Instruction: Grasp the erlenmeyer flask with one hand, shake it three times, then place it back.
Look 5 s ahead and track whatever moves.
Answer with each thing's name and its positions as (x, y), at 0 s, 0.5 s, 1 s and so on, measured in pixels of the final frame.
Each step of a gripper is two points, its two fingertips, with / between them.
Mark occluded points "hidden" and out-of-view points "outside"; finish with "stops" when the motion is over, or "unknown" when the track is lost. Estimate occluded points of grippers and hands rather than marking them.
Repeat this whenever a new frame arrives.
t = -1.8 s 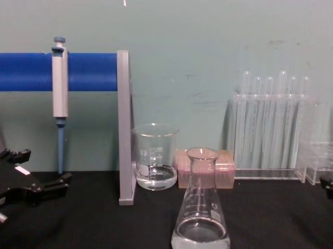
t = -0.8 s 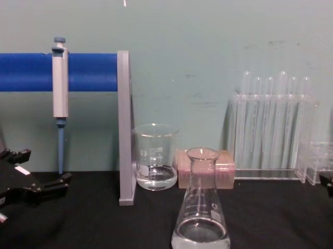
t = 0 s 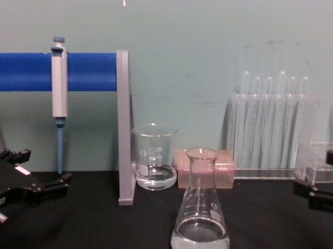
robot's right gripper: (297, 183)/(329, 155) (264, 183)/(294, 154) (238, 184)/(267, 156) (218, 181)/(244, 155) (201, 176)/(227, 152) (191, 178)/(217, 155) (184, 179)/(210, 156) (181, 179)/(207, 157) (182, 179)/(208, 157) (184, 176)/(205, 159) (189, 172)/(201, 162)

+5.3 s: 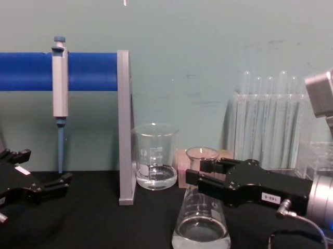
glass erlenmeyer flask: (201, 206) (203, 203) (212, 172) (232, 143) (242, 144) (225, 147) (208, 150) (199, 151) (201, 149) (239, 142) (296, 134)
robot's right gripper: (189, 172)/(201, 162) (190, 169)/(202, 159) (203, 131)/(217, 123) (224, 100)/(239, 94) (236, 100)/(253, 96) (235, 100)/(252, 96) (210, 103)/(227, 97) (180, 106)/(196, 98) (178, 106)/(194, 97) (224, 98)/(242, 90) (294, 92)/(313, 86)

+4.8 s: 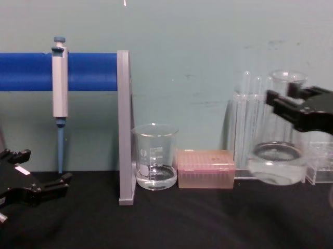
glass erlenmeyer flask: (280, 135) (327, 133) (315, 132) (256, 133) (204, 144) (188, 148) (216, 137) (272, 129) (315, 127) (303, 127) (260, 128)
robot's right gripper: (273, 94)/(292, 87) (326, 91)/outside (311, 91)/(331, 86) (248, 90)/(265, 84) (190, 99)/(207, 91) (176, 101)/(192, 93) (206, 92)/(223, 85) (268, 86)/(286, 81) (315, 86)/outside (300, 86)/(318, 81) (253, 85)/(270, 79)

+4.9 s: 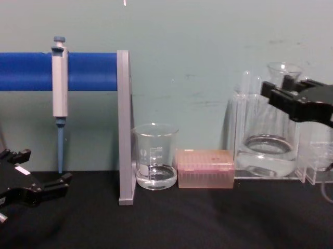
glass erlenmeyer flask: (272, 127) (227, 132) (208, 139) (206, 141) (207, 147) (206, 165) (205, 182) (202, 190) (198, 198) (195, 204) (194, 208)
robot's right gripper: (263, 85)/(281, 80) (220, 87)/(236, 81) (199, 92)/(215, 85) (197, 94)/(213, 87) (197, 103)/(213, 95) (195, 122)/(210, 115) (193, 139)/(207, 131) (187, 155)/(201, 146) (183, 164)/(197, 155) (181, 168)/(194, 159) (180, 174)/(193, 164)

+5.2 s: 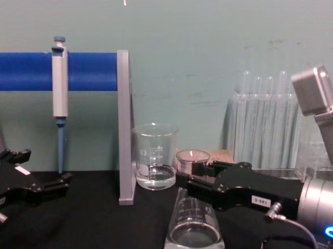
robot's right gripper: (179, 175)/(192, 165) (180, 176)/(193, 167) (180, 177)/(193, 167) (174, 182)/(198, 164) (172, 184)/(201, 162) (172, 184)/(201, 162) (181, 181)/(210, 159) (218, 186)/(245, 164) (257, 163)/(289, 149) (271, 162)/(308, 150) (275, 173)/(314, 164)

